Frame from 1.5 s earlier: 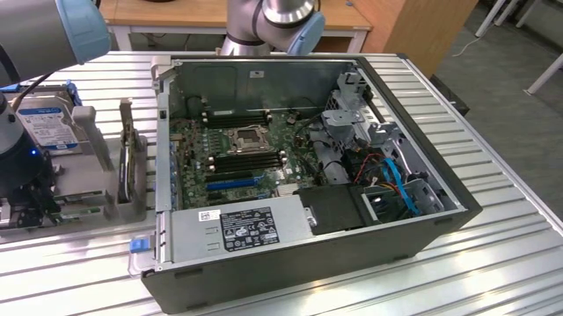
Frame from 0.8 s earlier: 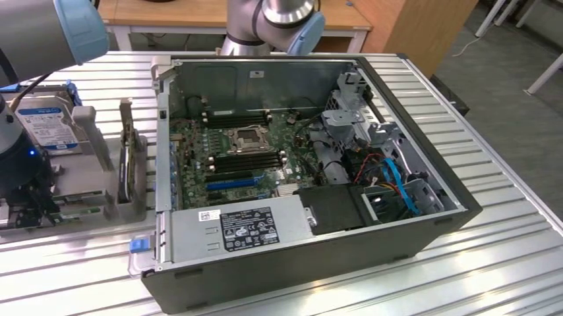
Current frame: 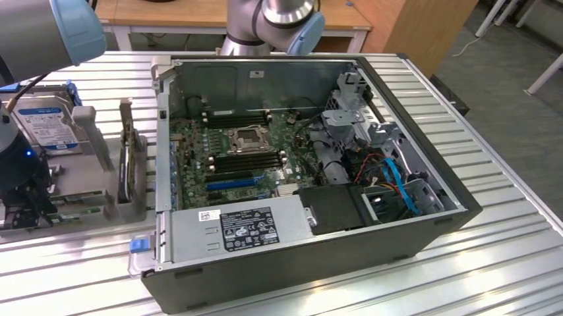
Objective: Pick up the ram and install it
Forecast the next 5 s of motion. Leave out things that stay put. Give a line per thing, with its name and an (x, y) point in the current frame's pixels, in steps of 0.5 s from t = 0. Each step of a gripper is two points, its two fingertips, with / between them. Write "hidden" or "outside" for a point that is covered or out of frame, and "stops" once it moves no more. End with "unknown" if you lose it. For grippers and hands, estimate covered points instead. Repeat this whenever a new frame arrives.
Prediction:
green RAM stick: (49, 219) (49, 218) (49, 218) (49, 218) (47, 217) (43, 214) (38, 211) (33, 207) (28, 203) (23, 198) (19, 192)
gripper: (49, 213)/(45, 224) (49, 213)/(45, 223) (47, 217)/(46, 219) (47, 217)/(46, 219) (47, 217)/(46, 219) (47, 217)/(46, 219) (42, 211)/(41, 213) (36, 205)/(35, 208) (32, 202)/(32, 205) (30, 199)/(29, 202) (21, 191)/(21, 193)

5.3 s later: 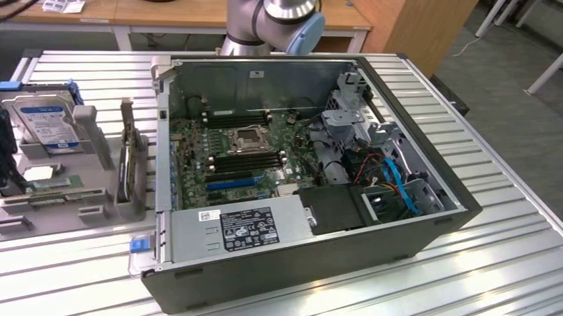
green RAM stick: (16, 189) (12, 177) (8, 166) (4, 154) (1, 141) (0, 134) (0, 129) (0, 123) (9, 120) (24, 118) (39, 115)
gripper: (17, 186)/(16, 188) (7, 176)/(7, 178) outside outside outside outside outside outside outside (10, 117)/(10, 120) (30, 115)/(29, 117)

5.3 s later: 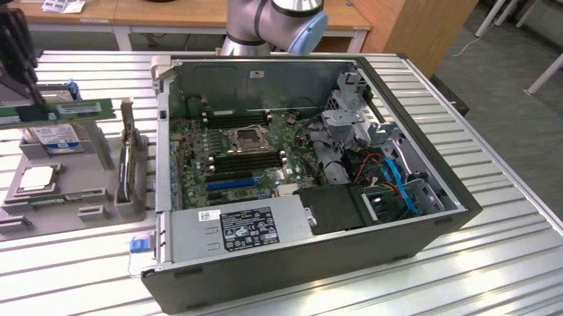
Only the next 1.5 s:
green RAM stick: (48, 114) (59, 113) (76, 113) (97, 111)
gripper: (40, 114)/(39, 116) (54, 113)/(53, 115) (75, 112)/(75, 114) (97, 111)/(97, 113)

